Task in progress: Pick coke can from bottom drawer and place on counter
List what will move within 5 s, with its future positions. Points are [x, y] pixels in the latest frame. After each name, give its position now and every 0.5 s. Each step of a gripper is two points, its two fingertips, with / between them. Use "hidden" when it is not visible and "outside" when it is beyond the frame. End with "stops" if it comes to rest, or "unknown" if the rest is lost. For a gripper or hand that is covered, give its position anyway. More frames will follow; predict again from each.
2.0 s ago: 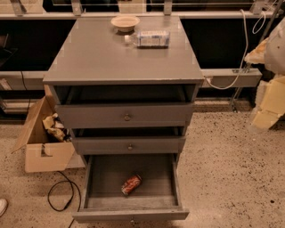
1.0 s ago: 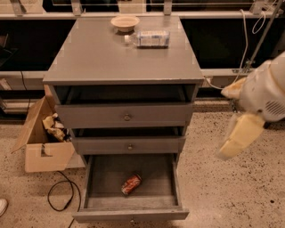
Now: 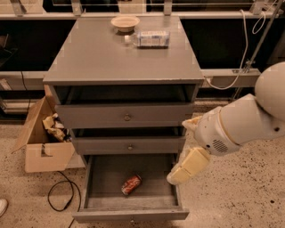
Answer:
robot gripper: [170, 181]/[183, 123] [163, 192]/[176, 144] [159, 199]/[171, 156] [158, 199]/[168, 157] [155, 199]/[162, 159] [153, 200]/[155, 162] [150, 201]/[148, 166] [150, 199]/[148, 165] [149, 199]/[147, 166] [148, 198]/[145, 166] [144, 199]/[140, 168]

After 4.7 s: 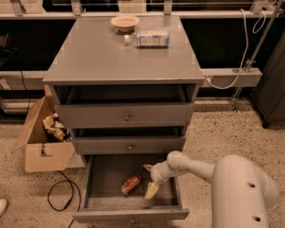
red coke can: [131, 184] [131, 184] [131, 184] [131, 185] [129, 188] [127, 191] [132, 188] [141, 183] [147, 177] [149, 173] [152, 171]
robot gripper: [147, 198]/[143, 166] [143, 199]/[138, 168] [140, 200]/[133, 170] [137, 201]/[130, 173] [135, 200]/[130, 178] [133, 199]/[129, 183] [138, 196]/[134, 181] [147, 191]/[143, 175] [153, 185]/[148, 168] [155, 181]/[150, 164] [159, 179]/[155, 161]

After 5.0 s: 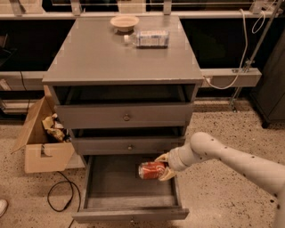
red coke can: [152, 171] [159, 161] [161, 151] [159, 140] [162, 110] [158, 83] [151, 67] [142, 58] [132, 48] [129, 48] [127, 49]
robot gripper: [159, 179]/[155, 161] [168, 171]/[162, 149] [170, 162]/[163, 139] [169, 152]/[161, 128] [172, 122]/[163, 97] [169, 94]/[161, 70] [163, 79]/[155, 55] [154, 70]/[147, 46] [142, 61]/[139, 38] [138, 61]/[136, 40] [134, 61]/[134, 42]

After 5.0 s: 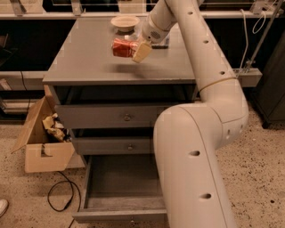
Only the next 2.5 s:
red coke can: [127, 49] [125, 51] [123, 53] [120, 58] [118, 64] [118, 64]
robot gripper: [134, 61]/[134, 42] [132, 63]/[133, 44] [129, 65]/[131, 46] [128, 70]/[131, 43] [129, 74]/[132, 38] [143, 60]/[146, 20]

